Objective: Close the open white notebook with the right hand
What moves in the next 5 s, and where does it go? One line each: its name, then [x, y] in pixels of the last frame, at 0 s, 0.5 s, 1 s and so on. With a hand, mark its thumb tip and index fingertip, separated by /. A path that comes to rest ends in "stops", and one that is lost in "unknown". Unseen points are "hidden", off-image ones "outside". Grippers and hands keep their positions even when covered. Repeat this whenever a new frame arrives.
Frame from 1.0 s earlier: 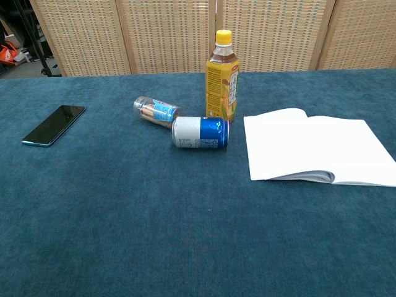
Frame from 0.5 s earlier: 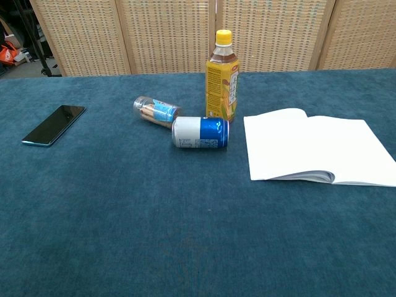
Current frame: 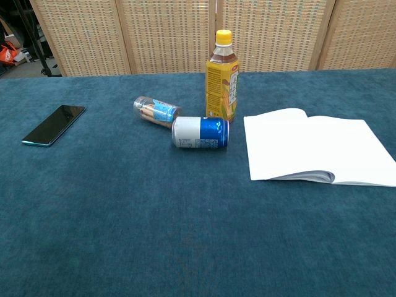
white notebook with yellow stripe: [319, 148] [319, 148] [319, 148] [319, 148] [319, 148] [319, 148] [319, 148] [319, 148] [319, 148] [320, 147] [325, 139]
right robot hand: outside outside [373, 162]/[357, 73] [336, 186]/[317, 109] [315, 193]/[297, 120] [303, 189]/[287, 118] [297, 185]/[283, 118] [296, 183]/[282, 117] [296, 183]/[282, 119] [297, 180]/[286, 120] [303, 166]/[291, 118]

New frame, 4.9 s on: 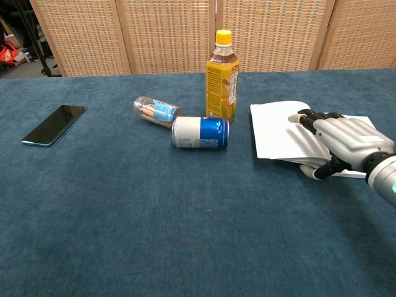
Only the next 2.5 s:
white notebook with yellow stripe: [324, 140] [329, 137] [340, 132] [346, 127] [359, 128] [363, 140]
right robot hand: [301, 166]/[289, 119] [309, 163]/[300, 114] [320, 148]/[317, 97] [336, 134]/[338, 80] [362, 124]/[365, 67] [384, 120]/[385, 59]

